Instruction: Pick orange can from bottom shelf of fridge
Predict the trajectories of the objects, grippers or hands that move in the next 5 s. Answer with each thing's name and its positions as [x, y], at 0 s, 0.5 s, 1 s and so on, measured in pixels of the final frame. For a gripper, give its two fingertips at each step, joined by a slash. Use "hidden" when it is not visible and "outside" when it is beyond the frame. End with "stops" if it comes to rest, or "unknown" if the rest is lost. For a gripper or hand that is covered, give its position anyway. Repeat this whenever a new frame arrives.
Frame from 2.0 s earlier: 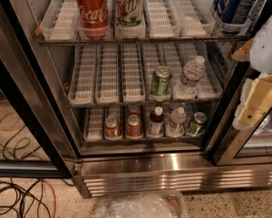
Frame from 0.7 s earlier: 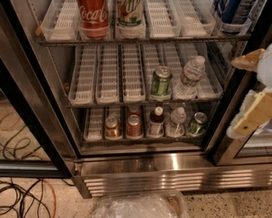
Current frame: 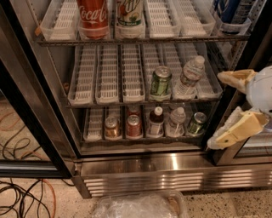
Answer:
robot gripper: [209, 145]/[218, 76] [202, 146]/[214, 79] [195, 146]/[210, 81] [183, 141]/[205, 83] [171, 135]/[200, 84] [161, 132]/[197, 88] [153, 135]/[197, 96] [144, 136]/[190, 100] [143, 136]/[188, 101] [142, 136]/[185, 102] [142, 135]/[185, 105]

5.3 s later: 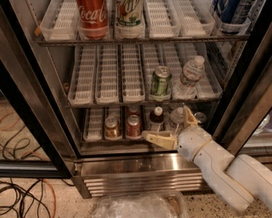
robot gripper: [142, 134]/[185, 107] [141, 137]/[184, 109] [139, 146]/[181, 117] [137, 158]/[177, 128] [134, 170]/[173, 140] [126, 177]/[164, 148] [120, 180]/[159, 151] [115, 179]/[154, 150] [110, 176]/[149, 148] [107, 172]/[145, 145] [104, 169]/[142, 142]

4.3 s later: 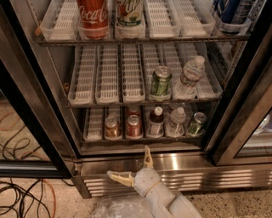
robot gripper: [108, 173]/[147, 146] [105, 170]/[143, 143] [102, 168]/[139, 141] [100, 164]/[135, 139] [102, 158]/[131, 138] [103, 155]/[128, 138] [103, 154]/[127, 138] [103, 150]/[126, 135] [101, 142]/[124, 128] [99, 134]/[121, 121] [99, 129]/[120, 119]

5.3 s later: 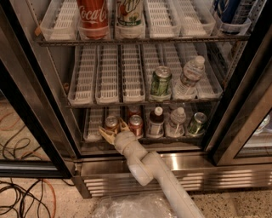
orange can: [112, 126] [112, 126] [112, 126] [112, 126] [111, 125] [110, 124] [110, 123] [110, 127] [111, 134] [111, 142] [118, 147]
robot gripper: [99, 127]/[120, 119] [101, 126]/[120, 119] [102, 125]/[119, 119] [102, 125]/[119, 119] [101, 125]/[119, 118] [99, 124]/[117, 116] [99, 124]/[117, 115] [99, 130]/[117, 118] [100, 138]/[117, 124] [99, 147]/[117, 133] [105, 153]/[123, 138]

